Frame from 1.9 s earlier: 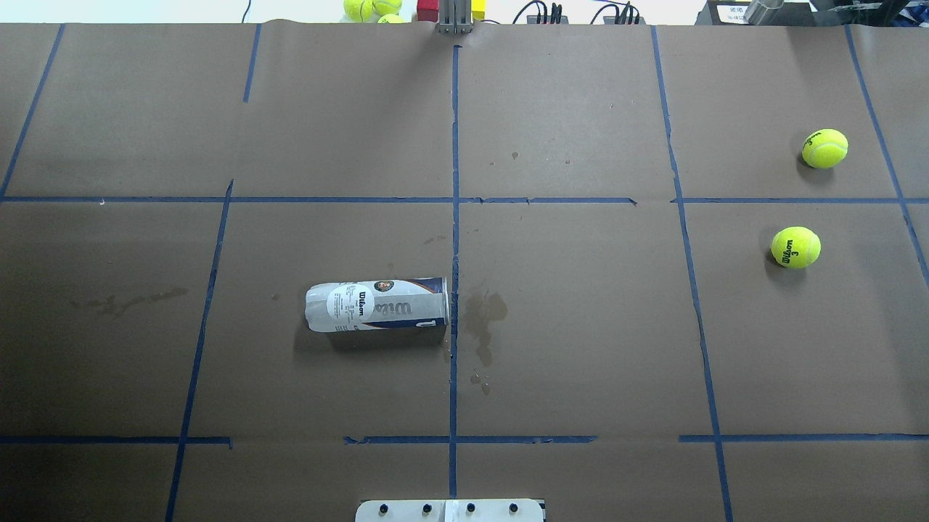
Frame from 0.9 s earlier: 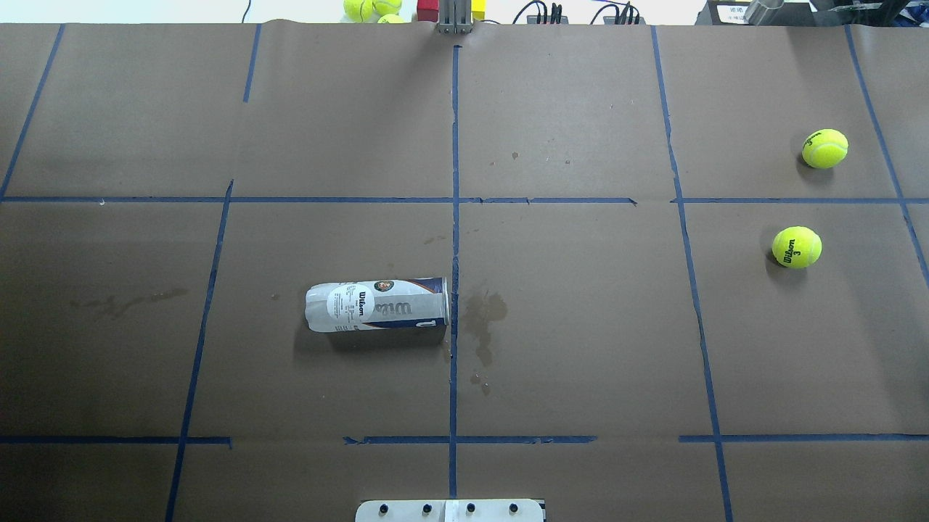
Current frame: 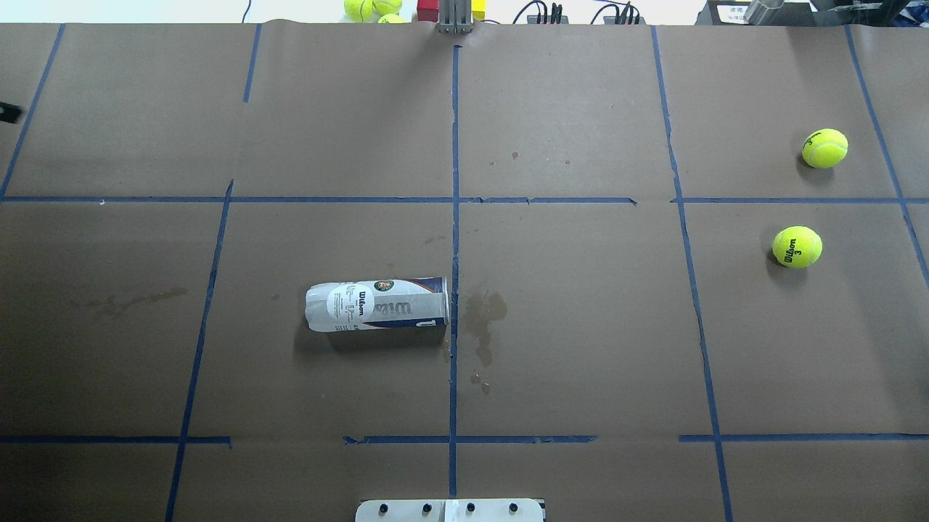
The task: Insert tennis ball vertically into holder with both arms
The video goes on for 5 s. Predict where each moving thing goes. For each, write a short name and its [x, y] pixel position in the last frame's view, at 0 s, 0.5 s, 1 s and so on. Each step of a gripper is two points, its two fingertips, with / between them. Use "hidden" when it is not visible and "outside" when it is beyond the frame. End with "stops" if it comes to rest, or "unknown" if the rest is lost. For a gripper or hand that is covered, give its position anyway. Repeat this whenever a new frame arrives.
robot's left gripper: [23, 65]/[54, 116] [191, 89]/[211, 143] [289, 148]/[311, 202] [349, 203]/[369, 263] [383, 251]/[392, 314] [415, 262]/[423, 321] [419, 271]/[428, 329] [425, 272]/[435, 327] [417, 276]/[427, 330] [422, 283]/[431, 336] [424, 285]/[432, 334]

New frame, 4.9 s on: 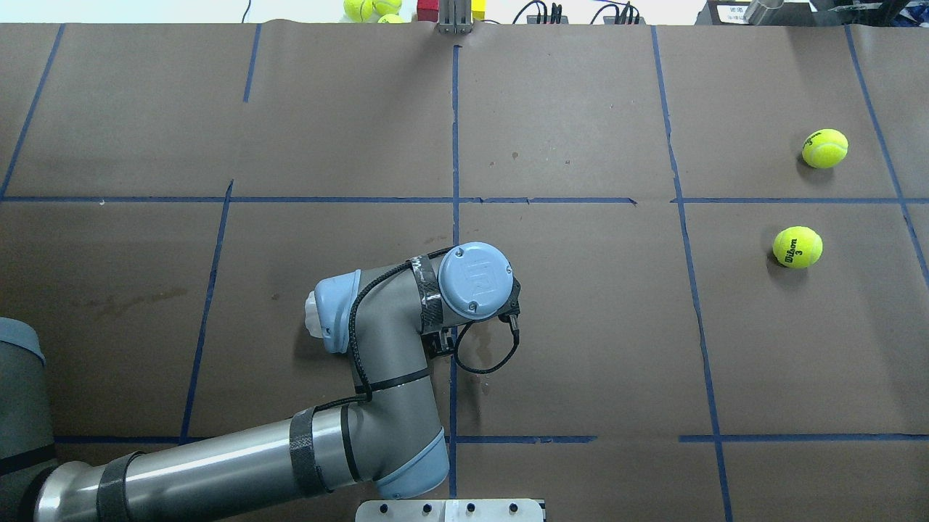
clear Wilson tennis ball can: [376, 304] hidden hidden [473, 267] [494, 238] [495, 215] [440, 226] [440, 241] [440, 254] stops
robot's left gripper: [424, 284]/[432, 335] [429, 284]/[436, 326] [464, 258]/[473, 307] [506, 214]/[524, 266] [543, 188]/[572, 241] [514, 160]/[542, 217] [451, 178]/[475, 227] [452, 200]/[475, 245] [452, 214]/[475, 257] stops

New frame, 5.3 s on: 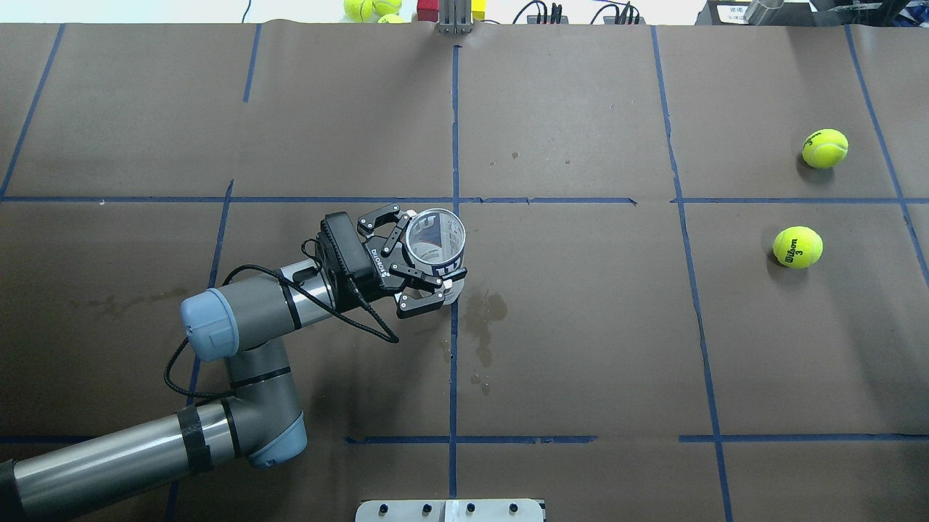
yellow tennis ball: [795, 246] [795, 246] [795, 246] [795, 246] [795, 246] [795, 246] [793, 244] [782, 229] [726, 212] [622, 193] [526, 177]
robot's right gripper: outside [864, 210]/[913, 195] [817, 224]/[865, 207] [793, 231]/[839, 213] [781, 240]/[826, 222] [778, 250]/[822, 233] [781, 253]/[821, 238] [775, 248]/[806, 235] [718, 203]/[753, 193] [599, 161]/[640, 159] [476, 182]/[526, 186]

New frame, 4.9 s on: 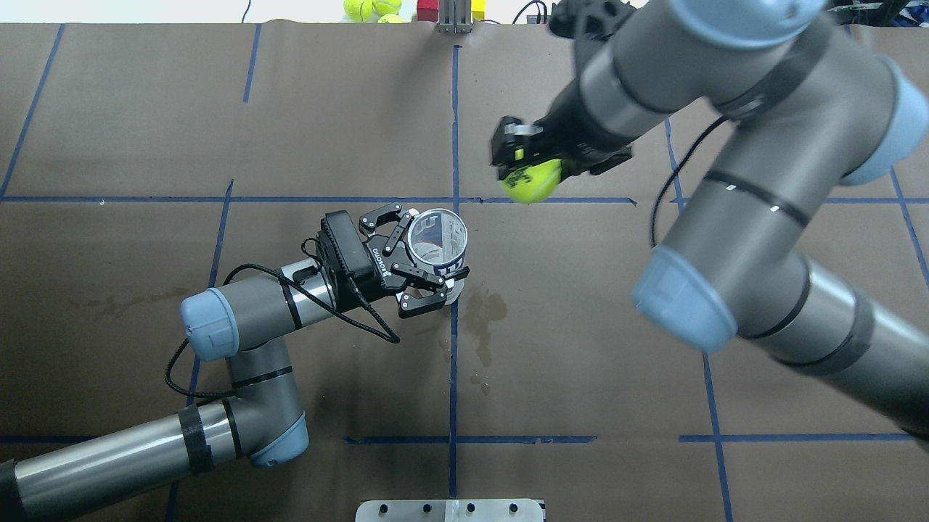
yellow tennis ball: [530, 175] [494, 193] [459, 211] [433, 232] [435, 259] stops
robot's right gripper: [488, 177]/[536, 182] [424, 218]/[476, 221] [404, 219]/[455, 222] [406, 215]/[460, 218] [397, 216]/[469, 218] [413, 198]/[485, 198] [504, 156]/[571, 147] [648, 115]/[707, 93] [769, 99]/[817, 70] [810, 117]/[847, 89] [833, 149]/[866, 121]

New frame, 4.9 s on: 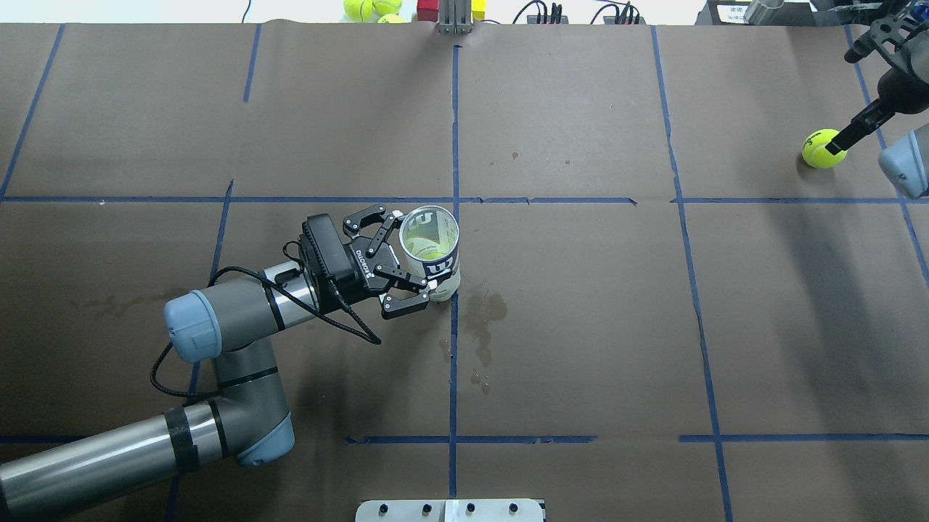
yellow tennis ball: [824, 148] [824, 148] [826, 148] [829, 146] [829, 146] [829, 146] [828, 146] [825, 148] [817, 127] [742, 105] [637, 143]
robot's right gripper: [832, 147]/[866, 119] [826, 163]/[859, 135] [821, 173]/[854, 145] [826, 172]/[859, 144] [825, 164]/[859, 136] [822, 161]/[856, 132] [819, 169]/[853, 140] [816, 166]/[842, 144] [802, 138]/[828, 118] [729, 113]/[761, 100] [623, 151]/[664, 143]

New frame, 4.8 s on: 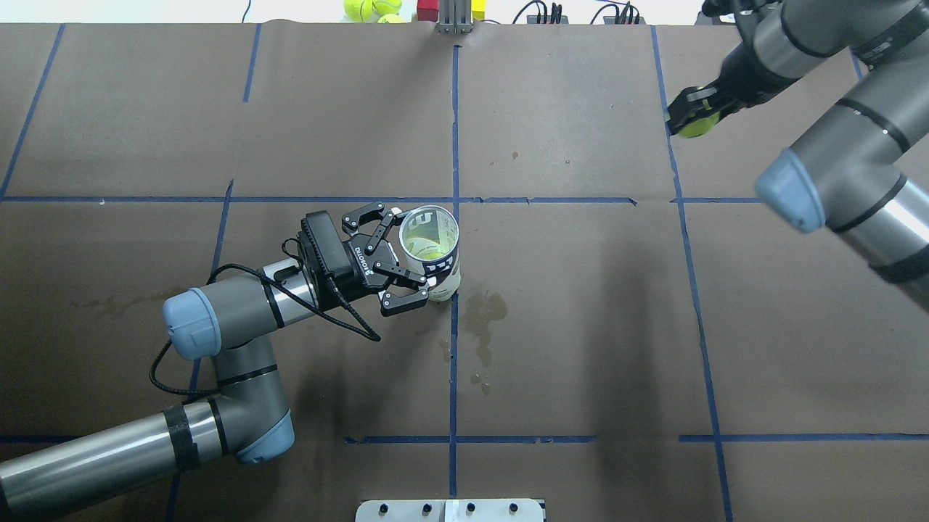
yellow tennis ball: [694, 113] [566, 181] [463, 233] [430, 241] [428, 234] [428, 235] [428, 235] [429, 239] [431, 252] stops
robot's left gripper: [426, 211]/[453, 264] [429, 211]/[456, 264] [429, 210]/[457, 263] [430, 212]/[458, 264] [430, 213]/[457, 266] [429, 214]/[456, 267] [429, 214]/[456, 267] [428, 207]/[456, 260] [429, 190]/[459, 246] [422, 167]/[453, 225] [416, 155]/[448, 213]
robot's right gripper: [673, 128]/[709, 118] [544, 184]/[590, 180] [434, 244]/[485, 244] [392, 240]/[444, 240] [397, 227]/[448, 226] [390, 227]/[461, 224] [389, 228]/[462, 225] [388, 225]/[462, 221] [397, 212]/[471, 205] [462, 176]/[533, 166] [599, 117]/[667, 101]

